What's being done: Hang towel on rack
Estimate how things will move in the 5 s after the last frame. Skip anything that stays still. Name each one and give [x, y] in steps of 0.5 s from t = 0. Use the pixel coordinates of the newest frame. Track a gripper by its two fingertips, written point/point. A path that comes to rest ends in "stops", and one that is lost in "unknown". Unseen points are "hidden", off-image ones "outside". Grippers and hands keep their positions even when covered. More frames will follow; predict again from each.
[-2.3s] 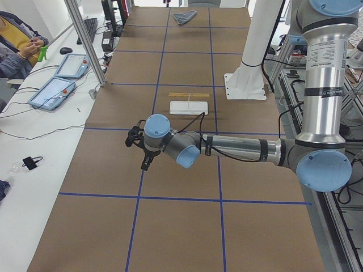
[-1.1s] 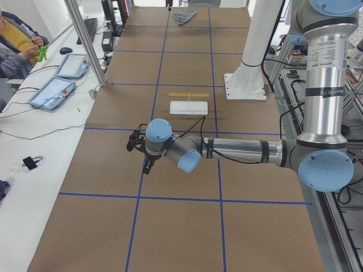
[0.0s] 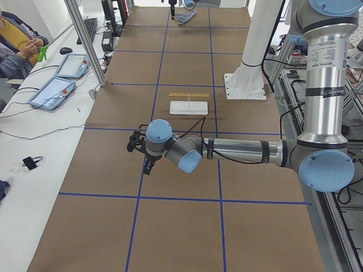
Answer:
blue and grey towel: [184, 18] [184, 18] [184, 18] [184, 18] [184, 18] [184, 18] [184, 18] [177, 24] [170, 32] [164, 38] [162, 44]
robot's left gripper: [148, 170]/[155, 153] [148, 170]/[155, 153] [148, 170]/[155, 153] [148, 169]/[154, 151] [148, 168]/[154, 151] [148, 168]/[154, 151] [147, 168]/[153, 150] [143, 156]/[146, 138] [139, 140]/[141, 123] [140, 107]/[138, 91] [155, 83]/[148, 70]
robot's right gripper: [172, 21]/[172, 17] [174, 24]/[175, 19] [175, 27]/[175, 22] [176, 26]/[177, 22] [177, 26]/[178, 23] [178, 26]/[178, 24] [177, 25]/[177, 25] [170, 18]/[170, 18] [165, 11]/[165, 11] [163, 13]/[163, 13] [159, 19]/[159, 19]

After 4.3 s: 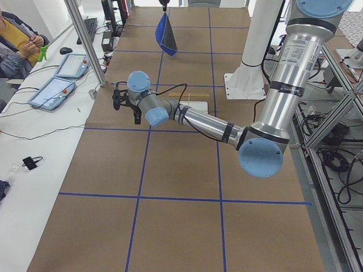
blue and grey towel: [166, 36] [163, 41] [160, 47] [159, 49] stops
robot's left gripper: [137, 122]/[137, 106] [148, 94]/[143, 79] [163, 73]/[154, 61] [169, 64]/[156, 57] [171, 63]/[158, 57] [172, 61]/[159, 56] [171, 62]/[158, 57] [169, 61]/[155, 57] stops
robot's right gripper: [164, 12]/[164, 12] [162, 15]/[162, 15] [156, 23]/[156, 23] [153, 25]/[153, 25] [152, 26]/[152, 26] [150, 24]/[151, 24] [148, 23]/[148, 23] [149, 24]/[149, 24] stops

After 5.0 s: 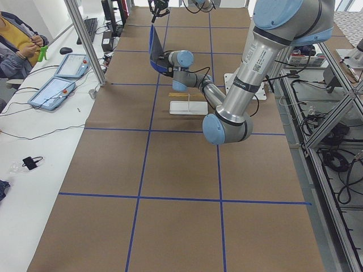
blue and grey towel: [157, 51] [159, 53] [160, 54] [162, 56] [165, 63] [168, 71] [172, 78] [180, 85] [182, 91] [182, 94] [182, 97]
robot's left gripper: [169, 60]/[157, 58] [164, 59]/[158, 59] [161, 60]/[161, 60] [163, 58]/[163, 58] [167, 57]/[167, 57] [172, 62]/[172, 62] [180, 68]/[180, 68] [187, 79]/[187, 79] [188, 85]/[188, 85] [188, 91]/[188, 91] [187, 94]/[187, 94]
robot's right gripper: [151, 23]/[152, 24] [153, 23]/[153, 23] [154, 23]/[154, 23] [156, 23]/[159, 25] [153, 21]/[165, 27] [153, 21]/[165, 27] [153, 22]/[164, 27] [153, 22]/[164, 27] [153, 23]/[164, 27] stops

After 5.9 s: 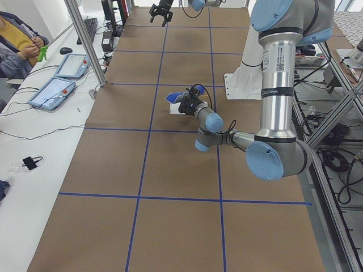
robot's left gripper: [181, 101]/[187, 89] [178, 105]/[183, 90] [167, 108]/[172, 93] [141, 122]/[145, 105] [123, 144]/[131, 128] [119, 158]/[129, 142] [128, 163]/[136, 146] [138, 171]/[144, 153] [146, 177]/[152, 159] [149, 178]/[155, 160] [151, 177]/[157, 158]
robot's right gripper: [150, 23]/[161, 27] [150, 23]/[161, 27] [150, 21]/[160, 25] [150, 19]/[160, 21] [154, 19]/[161, 17] [159, 12]/[163, 8] [168, 7]/[169, 3] [172, 5]/[172, 1] [177, 7]/[176, 3] [176, 9]/[176, 4] [174, 7]/[173, 3]

